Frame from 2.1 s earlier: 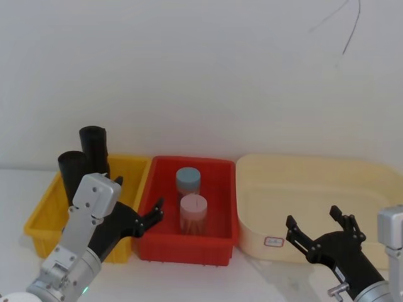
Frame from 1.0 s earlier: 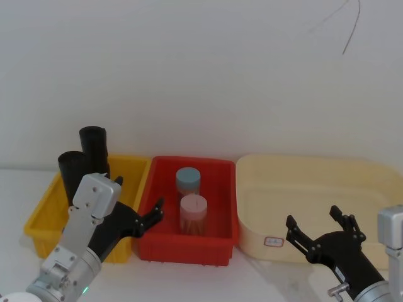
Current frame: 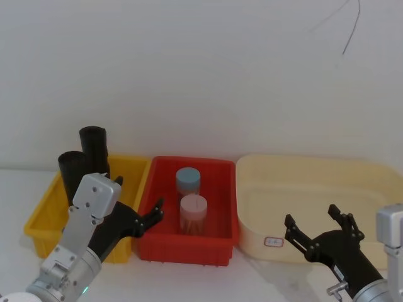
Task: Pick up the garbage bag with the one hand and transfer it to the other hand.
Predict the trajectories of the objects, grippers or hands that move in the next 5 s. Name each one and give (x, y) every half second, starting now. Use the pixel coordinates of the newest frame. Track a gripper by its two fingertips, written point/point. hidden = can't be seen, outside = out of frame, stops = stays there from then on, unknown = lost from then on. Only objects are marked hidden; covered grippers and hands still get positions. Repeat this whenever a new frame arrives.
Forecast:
robot's right gripper: (288, 217)/(329, 207) (271, 208)/(309, 193) (248, 201)/(280, 181) (229, 196)/(257, 174) (216, 192)/(246, 170) (208, 193)/(241, 173) (198, 199)/(230, 180) (186, 206)/(217, 187) (177, 211)/(208, 191) (174, 214)/(204, 195) (173, 213)/(202, 194)

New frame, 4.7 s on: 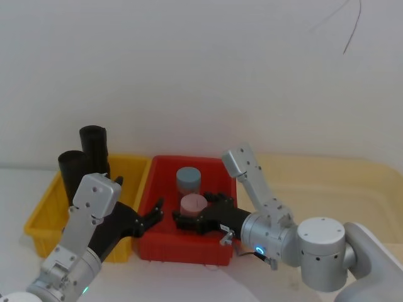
pink-lidded toothpick jar: (193, 215) (193, 215) (192, 215) (195, 209) (217, 182) (251, 142) (296, 142) (299, 180) (298, 197) (292, 189) (292, 189)
robot's left gripper: (124, 179)/(163, 201) (124, 179)/(163, 201) (124, 179)/(163, 201) (124, 179)/(163, 201) (124, 179)/(163, 201) (124, 179)/(163, 201) (124, 179)/(163, 201) (124, 179)/(163, 201) (124, 179)/(163, 201) (123, 176)/(162, 198) (105, 144)/(149, 164)
robot's right gripper: (173, 214)/(203, 195) (174, 212)/(200, 195) (177, 210)/(197, 197) (179, 206)/(198, 193) (194, 172)/(215, 160) (237, 131)/(261, 120) (283, 131)/(309, 122) (296, 158)/(321, 151) (293, 169)/(328, 159) (293, 171)/(329, 162) (293, 172)/(329, 163)

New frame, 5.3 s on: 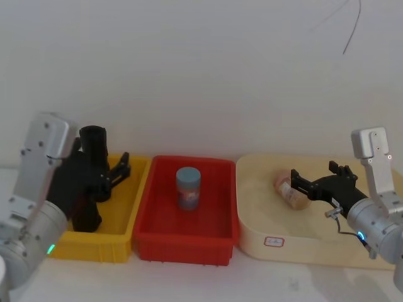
black garbage bag roll: (80, 191) (80, 191) (80, 191) (80, 191) (80, 191) (80, 191) (81, 191) (87, 190) (91, 189) stops
robot's left gripper: (82, 139)/(128, 156) (48, 156)/(94, 169) (37, 164)/(81, 173) (38, 156)/(80, 163) (52, 156)/(91, 164) (55, 157)/(94, 165) (74, 154)/(111, 163) (86, 153)/(115, 160) (93, 153)/(113, 159) stops

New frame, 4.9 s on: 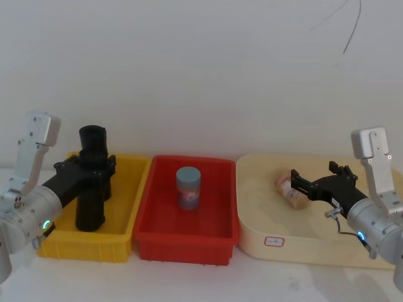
black garbage bag roll: (91, 189) (91, 189) (91, 189) (91, 189) (92, 188) (97, 181) (102, 166) (107, 152) (114, 138) (130, 130) (149, 123)
robot's left gripper: (94, 153)/(114, 158) (94, 153)/(114, 158) (94, 153)/(114, 158) (94, 153)/(114, 158) (94, 152)/(114, 158) (100, 144)/(120, 150) (104, 129)/(123, 134) (109, 114)/(127, 119) (117, 100)/(134, 105) (136, 92)/(152, 98) (154, 85)/(168, 90)
robot's right gripper: (293, 172)/(329, 163) (293, 172)/(329, 163) (293, 172)/(329, 163) (293, 172)/(329, 163) (293, 172)/(329, 163) (293, 172)/(329, 163) (293, 172)/(329, 163) (293, 172)/(329, 163) (293, 172)/(329, 163) (290, 162)/(326, 151) (274, 144)/(309, 128)

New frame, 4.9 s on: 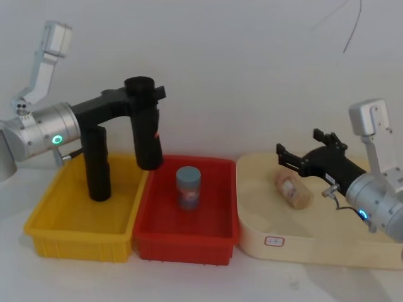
black garbage bag roll: (145, 123) (165, 120) (179, 118) (193, 117) (199, 116) stops
robot's left gripper: (150, 86)/(164, 91) (172, 84)/(185, 89) (192, 80)/(204, 87) (206, 79)/(217, 89) (211, 79)/(222, 90) stops
robot's right gripper: (279, 147)/(314, 132) (253, 143)/(284, 121) (237, 152)/(266, 128) (232, 157)/(261, 135) (226, 157)/(255, 136) (218, 156)/(246, 135) (207, 154)/(235, 133) (199, 150)/(227, 128) (193, 149)/(221, 127) (186, 144)/(214, 122) (177, 142)/(205, 120)

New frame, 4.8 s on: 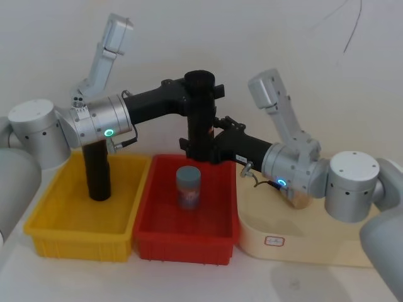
black garbage bag roll: (201, 116) (201, 116) (200, 116) (199, 117) (199, 117) (199, 117) (211, 115) (222, 113) (250, 110) (286, 113) (322, 120)
robot's right gripper: (180, 142)/(208, 120) (174, 142)/(203, 121) (175, 141)/(199, 123) (179, 137)/(193, 127) (179, 137)/(193, 127) (179, 137)/(193, 127) (180, 137)/(193, 127) (195, 132)/(210, 123) (232, 126)/(248, 118) (275, 129)/(292, 122) (308, 137)/(327, 131)

